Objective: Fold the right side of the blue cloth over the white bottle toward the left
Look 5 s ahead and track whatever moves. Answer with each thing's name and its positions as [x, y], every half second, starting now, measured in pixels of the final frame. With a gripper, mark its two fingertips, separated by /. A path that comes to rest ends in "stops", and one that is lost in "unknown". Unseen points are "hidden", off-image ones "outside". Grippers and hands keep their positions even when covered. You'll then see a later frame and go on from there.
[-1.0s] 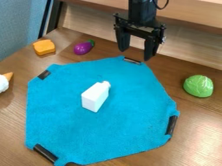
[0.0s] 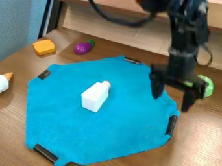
blue cloth: [99, 110] [101, 110] [103, 111] [103, 110] [103, 109] [99, 105] [94, 102] [91, 99] [89, 99] [87, 103] [87, 104]
white bottle: [96, 96] [99, 97] [102, 97] [108, 99] [118, 100] hidden hidden hidden hidden hidden hidden
black robot gripper: [155, 98]/[185, 111] [161, 109]/[181, 118] [166, 120]/[177, 126] [169, 107]/[175, 111] [169, 78]/[174, 81] [138, 75]/[143, 78] [107, 72]/[111, 74] [81, 71]/[85, 73] [74, 80]/[78, 82] [67, 80]/[80, 86] [65, 67]/[86, 75]

